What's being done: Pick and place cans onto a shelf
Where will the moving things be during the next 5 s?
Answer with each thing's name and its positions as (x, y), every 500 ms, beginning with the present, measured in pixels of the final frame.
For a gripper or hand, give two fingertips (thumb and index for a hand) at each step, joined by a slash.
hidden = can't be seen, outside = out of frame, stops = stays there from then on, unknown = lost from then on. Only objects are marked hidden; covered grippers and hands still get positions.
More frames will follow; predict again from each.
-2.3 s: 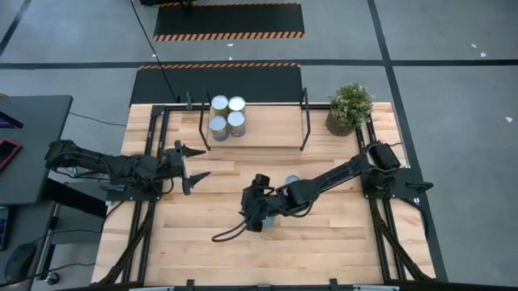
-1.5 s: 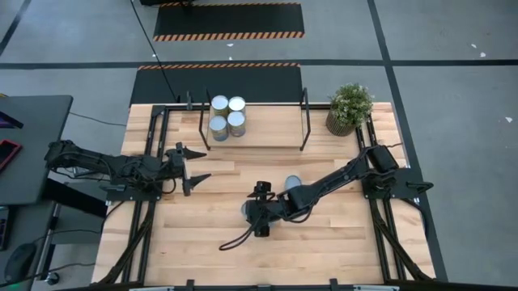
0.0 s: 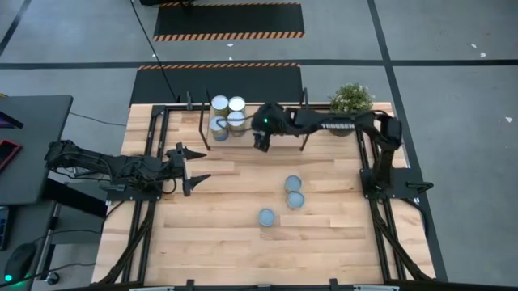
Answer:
short can with blue-grey lid: (292, 184) (292, 184) (292, 184) (292, 184) (292, 184) hidden hidden hidden (277, 129) stops
robot's right gripper: (253, 136)/(259, 121) (252, 134)/(258, 119) (252, 131)/(259, 114) (272, 155)/(282, 139) (284, 182)/(295, 167) (286, 189)/(297, 174) (287, 189)/(296, 178) (273, 180)/(281, 167) (271, 142)/(280, 129) (270, 140)/(278, 128) (269, 133)/(277, 122)

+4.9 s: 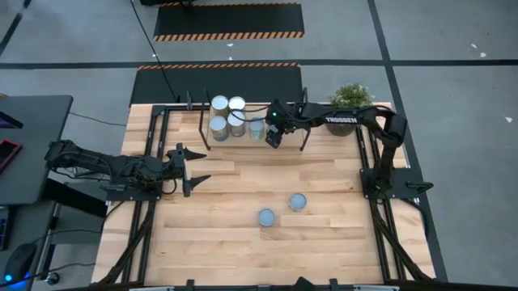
robot's left gripper: (207, 156)/(211, 175) (207, 156)/(211, 175) (207, 156)/(211, 175) (207, 156)/(211, 175) (207, 156)/(211, 176) (207, 156)/(211, 175) (195, 138)/(208, 154) (200, 132)/(212, 147) (207, 132)/(217, 148) (201, 140)/(211, 153) (214, 148)/(223, 164)
robot's right gripper: (269, 135)/(277, 124) (269, 135)/(276, 123) (268, 136)/(276, 123) (271, 137)/(279, 123) (264, 140)/(272, 123) (251, 148)/(258, 130) (254, 142)/(262, 122) (273, 165)/(282, 146) (277, 176)/(287, 159) (277, 176)/(287, 158) (283, 172)/(292, 156)

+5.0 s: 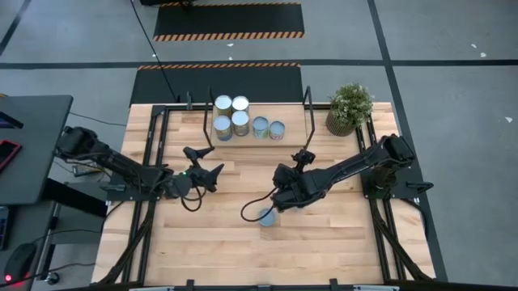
robot's left gripper: (214, 148)/(223, 164) (225, 136)/(231, 150) (226, 127)/(228, 141) (222, 120)/(223, 134) (222, 119)/(224, 133) (231, 130)/(235, 146) (232, 163)/(233, 184) (222, 162)/(222, 183) (213, 158)/(213, 180) stops
robot's right gripper: (283, 172)/(292, 156) (287, 175)/(295, 158) (292, 174)/(302, 157) (290, 174)/(300, 157) (289, 175)/(298, 158) (286, 180)/(296, 162) (268, 201)/(273, 181) (265, 194)/(272, 174) (284, 201)/(290, 181) (292, 206)/(296, 185) (291, 211)/(294, 190)

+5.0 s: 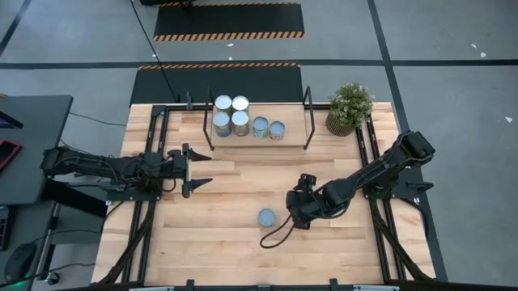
short can with blue-grey lid: hidden hidden hidden hidden hidden (276, 104) (275, 107) (278, 114) stops
operator's hand: outside outside outside outside outside (317, 289)/(319, 271) (319, 286)/(313, 263) (322, 283)/(312, 259) (322, 284)/(312, 259) (323, 285)/(312, 259) (324, 284)/(317, 256)
robot's left gripper: (211, 159)/(212, 179) (211, 159)/(212, 179) (211, 157)/(213, 177) (211, 155)/(213, 175) (211, 155)/(213, 175) (209, 149)/(213, 170) (207, 146)/(213, 167) stops
robot's right gripper: (291, 211)/(294, 190) (295, 210)/(300, 190) (287, 200)/(291, 185) (271, 164)/(275, 148) (274, 123)/(279, 109) (271, 110)/(275, 96) (274, 110)/(277, 97) (275, 116)/(277, 104) (275, 119)/(277, 106) (276, 120)/(278, 107) (278, 123)/(280, 108)

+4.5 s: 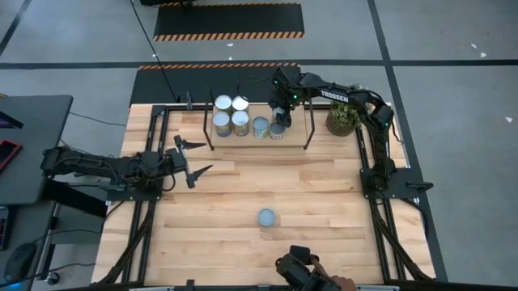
operator's hand: (323, 285)/(312, 259) (324, 284)/(317, 256) (325, 284)/(322, 252) (329, 283)/(329, 248) (332, 286)/(335, 251) (327, 289)/(335, 259) (323, 289)/(329, 259) (316, 289)/(321, 262) (308, 289)/(312, 270) outside outside
robot's right gripper: (276, 120)/(278, 107) (278, 123)/(280, 108) (277, 118)/(279, 101) (285, 106)/(291, 89) (286, 103)/(294, 87) (289, 107)/(297, 91) (288, 109)/(294, 93) (281, 110)/(286, 93) (277, 110)/(282, 92) (259, 130)/(263, 110) (246, 185)/(249, 165)

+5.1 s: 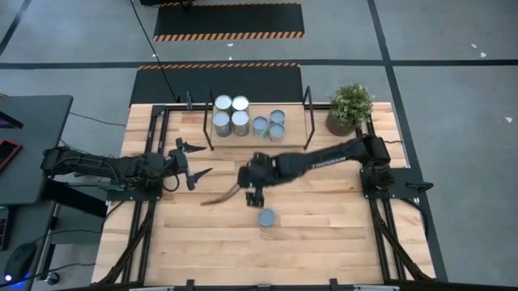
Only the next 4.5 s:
short can with blue-grey lid: (266, 217) hidden hidden (276, 212) hidden hidden (282, 200) hidden hidden hidden
robot's right gripper: (246, 192)/(249, 171) (257, 220)/(262, 199) (260, 215)/(265, 196) (268, 194)/(274, 175) (265, 220)/(265, 199) (271, 209)/(275, 190) (267, 199)/(273, 180) (273, 209)/(273, 188) (280, 209)/(280, 189) (282, 207)/(283, 191)

